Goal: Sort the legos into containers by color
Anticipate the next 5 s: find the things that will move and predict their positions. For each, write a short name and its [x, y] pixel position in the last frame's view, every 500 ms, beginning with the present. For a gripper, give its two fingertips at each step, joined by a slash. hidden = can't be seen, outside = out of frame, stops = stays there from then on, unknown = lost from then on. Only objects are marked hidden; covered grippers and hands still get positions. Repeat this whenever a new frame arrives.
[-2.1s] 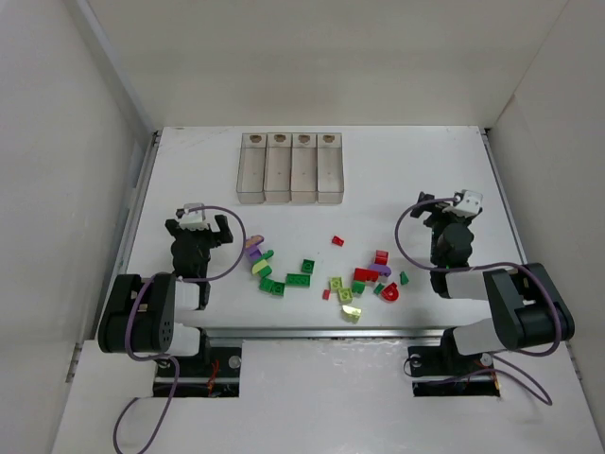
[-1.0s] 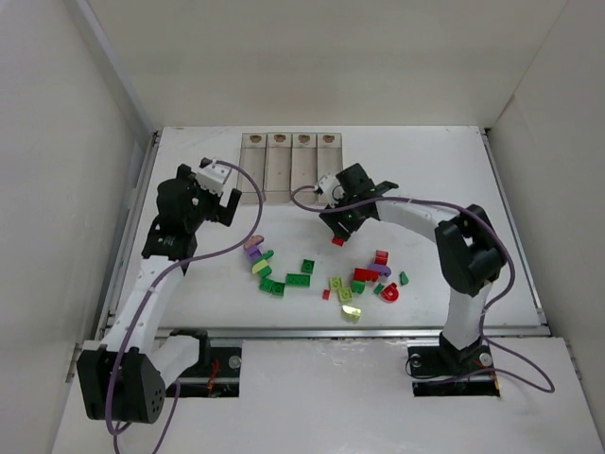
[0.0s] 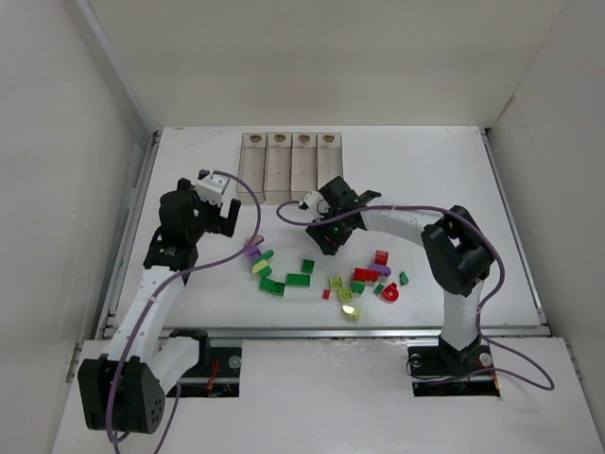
small red lego: hidden [297, 250] [288, 253] hidden [287, 251] [286, 245] [297, 204] hidden [334, 171] stops
left gripper: [183, 179]/[236, 200] [183, 179]/[236, 200] [173, 182]/[227, 196] [150, 190]/[209, 187] [147, 191]/[207, 187] [150, 194]/[209, 191] [164, 188]/[220, 193] [184, 176]/[236, 196] [207, 174]/[253, 204] [234, 182]/[274, 222] [238, 190]/[276, 231]
right gripper: [323, 253]/[334, 254] [322, 239]/[331, 242] [296, 228]/[310, 233] [282, 252]/[295, 258] [283, 245]/[296, 260] [284, 243]/[292, 253] [305, 191]/[315, 199] [328, 173]/[342, 173] [347, 206]/[374, 205] [361, 252]/[400, 254] [365, 261]/[395, 263]

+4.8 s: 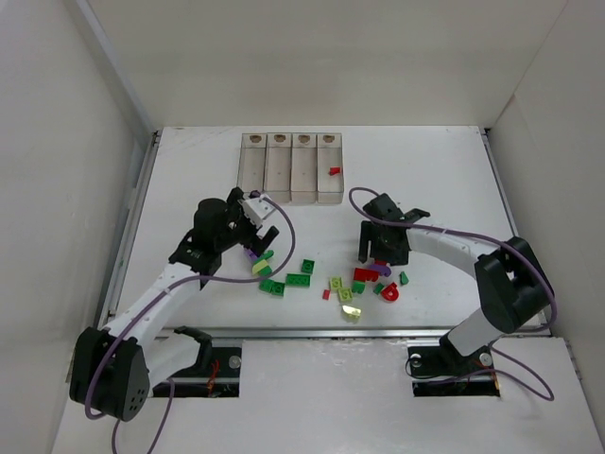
red rounded lego with flower print: [381, 257] [379, 256] [328, 185] [316, 196] [312, 197] hidden hidden [300, 201] [301, 189] [313, 165] [326, 164]
purple curved lego: [380, 270] [378, 268] [330, 196] [317, 207] [315, 208] [306, 209] [303, 208] [303, 211] [299, 220] [299, 230] [296, 216]
joined red and green lego: [364, 278] [363, 278] [314, 211] [305, 245] [292, 282] [289, 289] stops
green square lego: [308, 267] [308, 267] [308, 267] [308, 267] [349, 248] [360, 243] stops
long green lego: [298, 280] [298, 280] [298, 280] [298, 280] [290, 305] [288, 312] stops
green square lego: [267, 285] [267, 285] [267, 285] [267, 285] [258, 289] stops
green square lego: [278, 288] [278, 288] [278, 288] [278, 288] [270, 298] stops
left gripper: [237, 188]/[276, 229] [238, 193]/[277, 236] [266, 183]/[294, 235] [281, 186]/[296, 243] [280, 187]/[297, 243] [275, 181]/[298, 228] [285, 191]/[295, 218] [287, 199]/[294, 216] [285, 205]/[293, 223] [287, 211]/[296, 232] [286, 193]/[295, 218]
right gripper: [362, 261]/[398, 264] [370, 260]/[390, 261] [323, 189]/[339, 193] [310, 200]/[325, 203] [306, 201]/[322, 205] [300, 198]/[315, 204] [298, 197]/[313, 203] [294, 200]/[309, 205] [296, 190]/[310, 196] [308, 166]/[322, 172] [320, 159]/[336, 163]

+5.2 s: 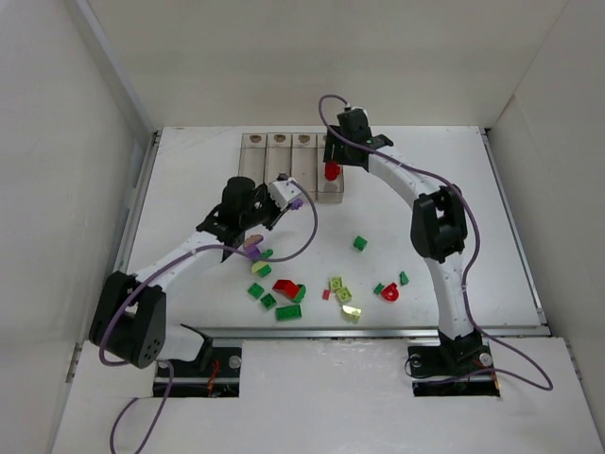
red rounded lego with flower print: [332, 171] [328, 190] stops
purple curved lego: [294, 202] [300, 152] [304, 161] [302, 166] [302, 166] [302, 166] hidden [308, 166] stops
green square lego: [360, 243] [360, 243] [360, 243] [361, 243] [351, 227] [317, 189] [286, 170] [286, 183] stops
small green lego: [404, 278] [404, 278] [404, 278] [404, 278] [404, 278] [404, 278] [404, 278] [404, 278] [404, 278] [404, 279] [397, 259]
left gripper: [285, 178]/[293, 203] [293, 138]/[301, 153] [285, 124]/[318, 154] [248, 134]/[295, 164] [214, 174]/[265, 197] [198, 185]/[252, 202] [185, 187]/[241, 199] [192, 186]/[245, 200] [205, 184]/[255, 205] stops
right gripper: [325, 161]/[342, 165] [334, 150]/[355, 153] [355, 186]/[387, 183] [355, 230]/[377, 223] [344, 227]/[359, 224] [312, 187]/[327, 189] [280, 161]/[297, 166] [295, 161]/[328, 167] [386, 248]/[420, 256] [396, 276]/[415, 281] [394, 255]/[403, 258]

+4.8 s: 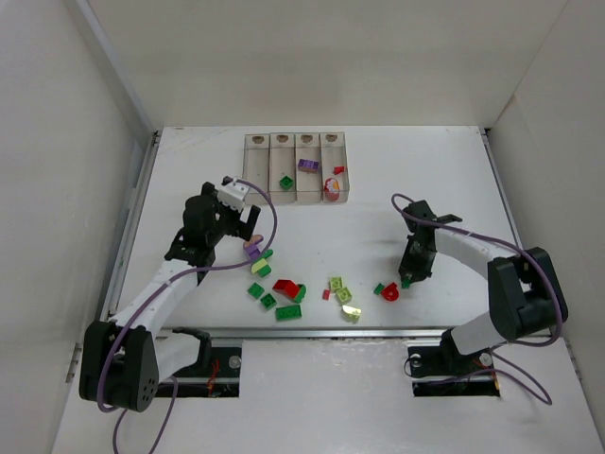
small green lego: [406, 282] [383, 220] [312, 172] [282, 167] [278, 165] stops
left gripper: [208, 184]/[257, 207] [207, 185]/[256, 208] [201, 191]/[251, 210] [197, 193]/[248, 209] [198, 191]/[249, 208] [205, 188]/[255, 209] stops
right gripper: [401, 278]/[411, 281] [381, 215]/[390, 218] [310, 169]/[318, 172] [279, 155]/[300, 159] [321, 172]/[351, 174] [356, 252]/[390, 251] [364, 283]/[391, 283] [361, 290]/[387, 290] [362, 294]/[384, 294] [362, 297]/[383, 296] [366, 295]/[380, 295]

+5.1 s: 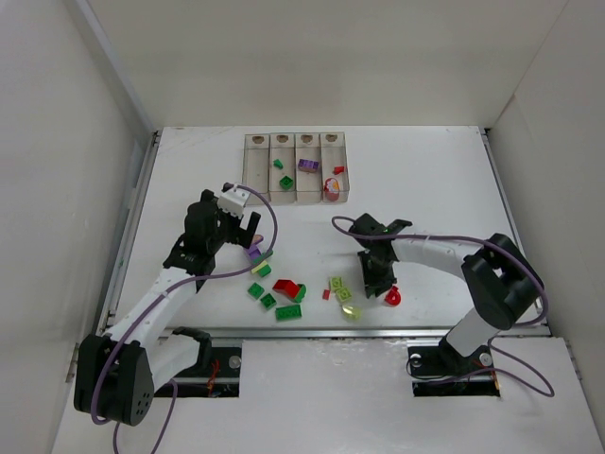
small green lego: [374, 290] hidden hidden [278, 169] stops
red arch lego: [392, 297] [392, 297] [392, 297] [392, 297] [392, 297] [392, 297] [392, 296] [384, 279] [353, 198] [343, 166] [336, 174]
left gripper: [207, 190]/[257, 213] [201, 193]/[253, 211] [191, 199]/[244, 210] [188, 198]/[241, 209] [191, 197]/[243, 209] [198, 192]/[250, 209] [199, 193]/[251, 210] [199, 193]/[251, 210] [200, 192]/[252, 210] [203, 189]/[254, 208] [205, 187]/[255, 207]
right gripper: [369, 294]/[379, 294] [332, 227]/[342, 227] [284, 171]/[292, 172] [285, 167]/[303, 169] [334, 200]/[366, 199] [377, 287]/[415, 295] [378, 293]/[409, 301] [377, 277]/[394, 282] [346, 197]/[362, 199] [338, 163]/[353, 164] [335, 166]/[358, 166]

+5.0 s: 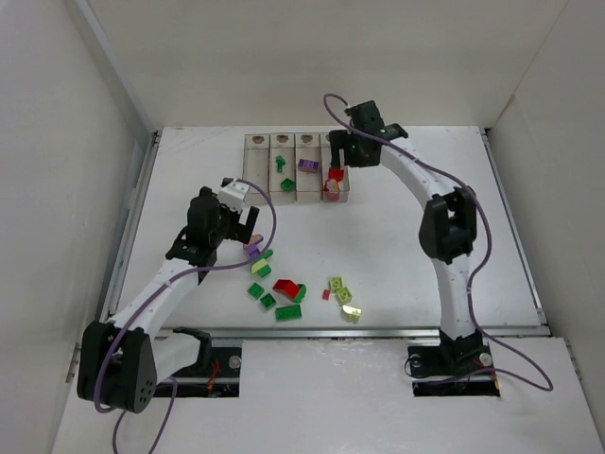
lime square lego: [336, 283] [336, 283] [336, 283] [336, 283] [334, 267] [306, 201] [294, 202] [292, 205] hidden hidden [262, 184]
left gripper: [205, 187]/[255, 207] [203, 190]/[254, 210] [201, 194]/[253, 213] [200, 196]/[251, 216] [210, 197]/[256, 220] [258, 198]/[278, 237] [282, 189]/[294, 226] [285, 194]/[294, 214] [270, 186]/[278, 198] [241, 161]/[260, 171] [228, 137]/[267, 154]
right gripper: [335, 166]/[358, 166] [328, 250]/[356, 241] [323, 279]/[348, 270] [328, 281]/[348, 275] [326, 266]/[341, 263] [297, 199]/[313, 201] [285, 199]/[302, 201] [282, 201]/[301, 205] [297, 188]/[326, 196] [330, 170]/[369, 176] [332, 174]/[369, 175]

